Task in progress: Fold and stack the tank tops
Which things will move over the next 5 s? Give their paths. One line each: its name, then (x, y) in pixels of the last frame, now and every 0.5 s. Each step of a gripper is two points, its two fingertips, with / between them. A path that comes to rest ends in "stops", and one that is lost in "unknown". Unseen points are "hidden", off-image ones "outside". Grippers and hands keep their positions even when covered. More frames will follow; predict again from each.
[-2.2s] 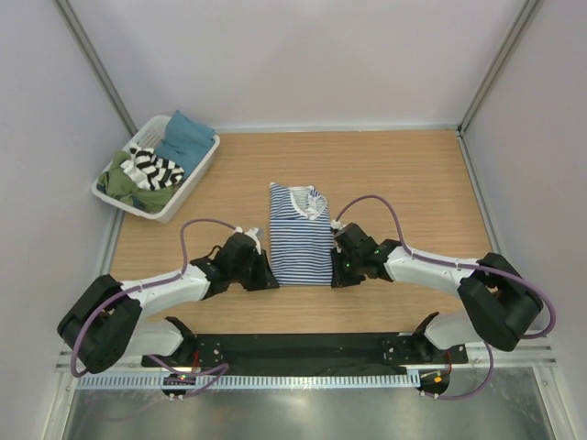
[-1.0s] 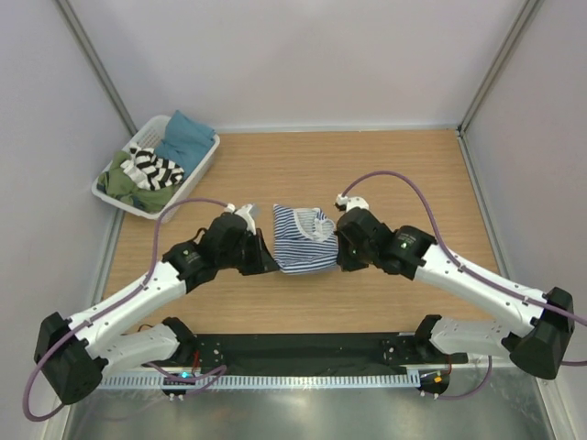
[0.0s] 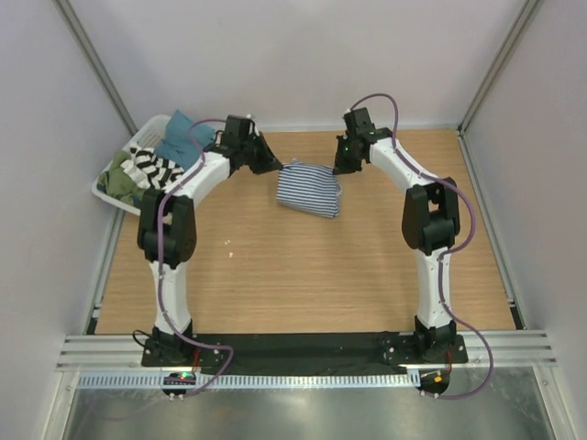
blue thin-striped tank top: (309, 189) (317, 184) (320, 208) (311, 261) (314, 249) (318, 241) (315, 243) (313, 239) (310, 214) (314, 190) (315, 192)
robot's left gripper: (282, 167)/(282, 167) (298, 168)/(298, 168) (288, 207)/(288, 207) (282, 239)/(282, 239) (284, 236)/(284, 236) (293, 239)/(293, 239) (290, 248)/(290, 248) (285, 240)/(285, 240) (277, 201)/(277, 201) (295, 175)/(296, 174) (291, 183)/(300, 178)
robot's right gripper: (335, 174)/(335, 174) (343, 179)/(343, 179) (335, 197)/(335, 197) (340, 245)/(340, 245) (350, 232)/(350, 232) (355, 233)/(355, 233) (354, 230)/(354, 230) (350, 225)/(350, 225) (341, 192)/(341, 192) (342, 180)/(342, 180) (341, 182)/(347, 184)

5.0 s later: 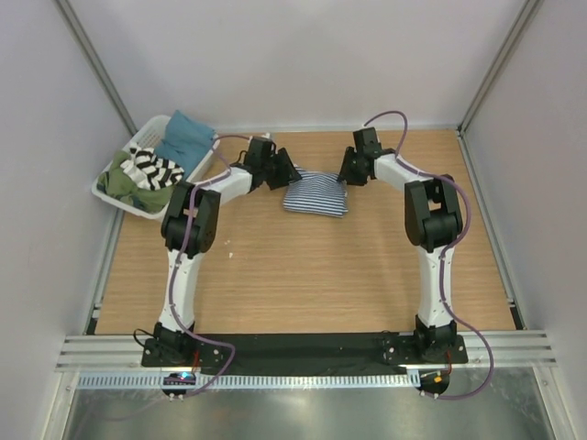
blue thin-striped tank top: (316, 192) (316, 192) (316, 192) (316, 194) (319, 205) (319, 229) (320, 232) (320, 231) (318, 229) stops
robot's left gripper: (289, 183)/(300, 177) (280, 168)/(292, 163) (300, 194)/(300, 193) (296, 213)/(296, 213) (284, 225)/(284, 225) (283, 217)/(283, 217) (296, 226)/(297, 226) (303, 222)/(304, 222) (301, 212)/(301, 212) (301, 203)/(302, 203) (301, 214)/(301, 214)
robot's right gripper: (339, 180)/(348, 183) (346, 166)/(354, 169) (312, 178)/(312, 178) (311, 182)/(311, 182) (314, 190)/(314, 190) (307, 220)/(307, 220) (308, 210)/(308, 210) (313, 245)/(314, 245) (314, 241)/(314, 241) (313, 229)/(313, 229) (313, 241)/(313, 241)

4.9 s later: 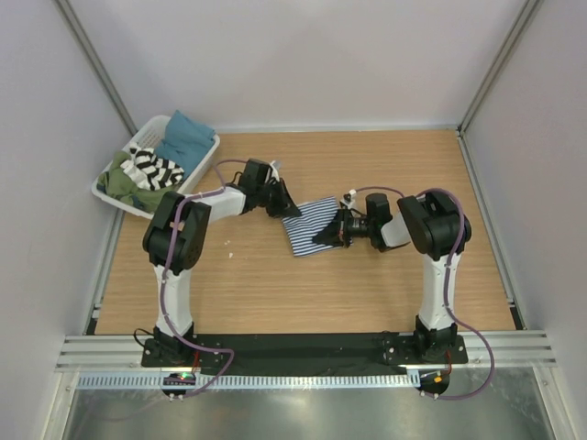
blue thin-striped tank top: (316, 226) (317, 226) (317, 227) (328, 224) (413, 219) (435, 228) stops
black and white wide-striped tank top: (152, 169) (152, 169) (152, 169) (152, 169) (152, 169) (152, 169) (152, 169) (152, 169) (152, 169) (157, 172) (187, 169)
robot's left gripper: (301, 214)/(301, 214) (295, 207)/(296, 207) (246, 218)/(251, 216) (229, 224)/(234, 221) (233, 227)/(237, 224) (231, 226)/(238, 220) (198, 205)/(217, 187) (150, 164)/(162, 142) (149, 171)/(161, 161) (152, 163)/(152, 163) (143, 120)/(143, 119)
robot's right gripper: (313, 241)/(313, 241) (313, 226)/(321, 232) (285, 224)/(300, 220) (297, 234)/(307, 230) (390, 225)/(400, 225) (389, 207)/(410, 211) (343, 228)/(368, 228) (335, 236)/(359, 236) stops

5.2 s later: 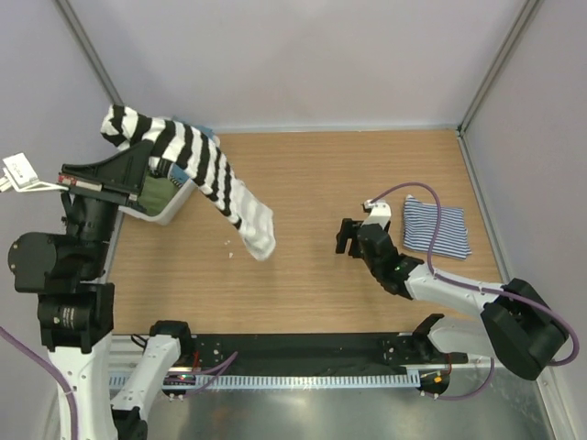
black and white wide-striped tank top: (196, 169) (255, 224) (293, 218) (303, 220) (293, 215) (291, 215) (291, 220) (299, 241) (306, 263) (309, 273) (309, 273)
robot's left gripper: (151, 136)/(152, 136) (245, 190)/(245, 190) (274, 152)/(277, 151) (233, 223)/(263, 213) (234, 227)/(263, 220) (232, 240)/(260, 234) (234, 243)/(261, 238) (212, 237)/(240, 230) (191, 237)/(214, 228) (207, 243)/(233, 236) (228, 238)/(252, 236)
robot's right gripper: (338, 235)/(363, 236) (340, 235)/(362, 235) (341, 236)/(355, 235) (338, 237)/(351, 235) (312, 252)/(319, 249) (302, 256)/(311, 252) (305, 257)/(306, 257) (256, 201)/(256, 201) (343, 179)/(362, 181) (333, 232)/(349, 229) (304, 242)/(323, 236)

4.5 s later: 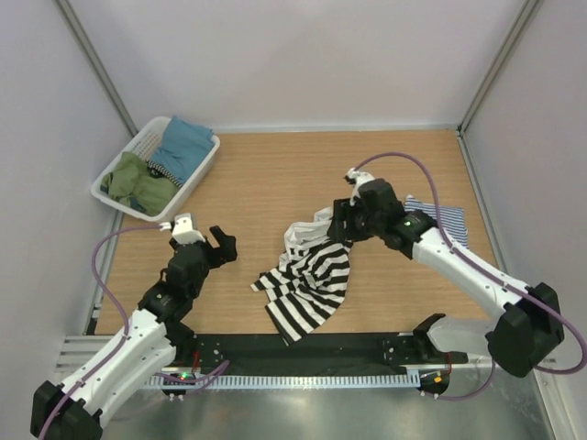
black and white wide-striped tank top: (309, 273) (309, 273) (309, 273) (308, 269) (286, 262) (280, 258) (280, 258) (280, 258) (281, 243) (283, 204) (285, 220)
robot's left gripper: (207, 243)/(233, 236) (233, 239)/(256, 237) (279, 245)/(299, 244) (298, 232)/(298, 232) (233, 195)/(233, 195) (229, 192)/(229, 192) (231, 192)/(231, 192) (232, 192)/(232, 192) (229, 184)/(229, 184) (193, 140)/(193, 140) (192, 194)/(192, 194)
robot's right gripper: (328, 234)/(345, 231) (306, 241)/(325, 236) (335, 238)/(354, 237) (333, 252)/(351, 251) (295, 300)/(313, 290) (273, 329)/(289, 315) (258, 318)/(271, 307) (253, 318)/(262, 309) (280, 286)/(280, 286) (371, 193)/(371, 193) (378, 239)/(378, 239)

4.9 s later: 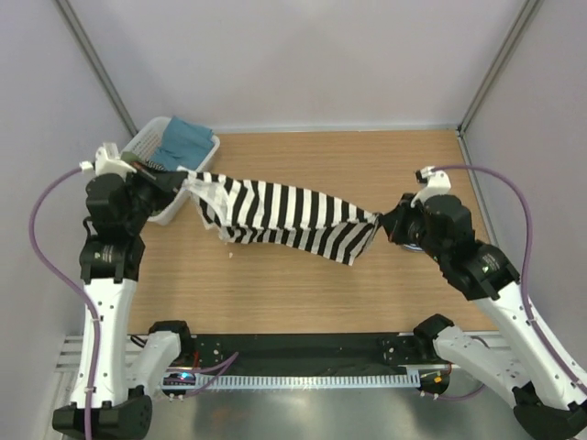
black and white wide-striped tank top: (283, 215) (289, 235) (295, 254) (295, 255) (289, 255) (289, 252) (287, 251) (287, 255) (286, 261) (290, 252) (297, 216)
robot's left gripper: (184, 172)/(184, 172) (194, 232)/(207, 220) (237, 270)/(253, 265) (241, 284)/(252, 280) (249, 286)/(257, 284) (257, 276)/(257, 276) (268, 254)/(268, 254) (281, 243)/(281, 243) (276, 251)/(276, 251) (250, 233)/(250, 233) (218, 182)/(218, 182)
robot's right gripper: (380, 218)/(380, 218) (369, 251)/(369, 251) (362, 247)/(362, 247) (363, 246)/(363, 246) (363, 246)/(363, 246) (367, 245)/(367, 245) (371, 232)/(371, 232) (373, 233)/(373, 233) (371, 235)/(371, 235) (378, 217)/(378, 217) (394, 163)/(394, 163)

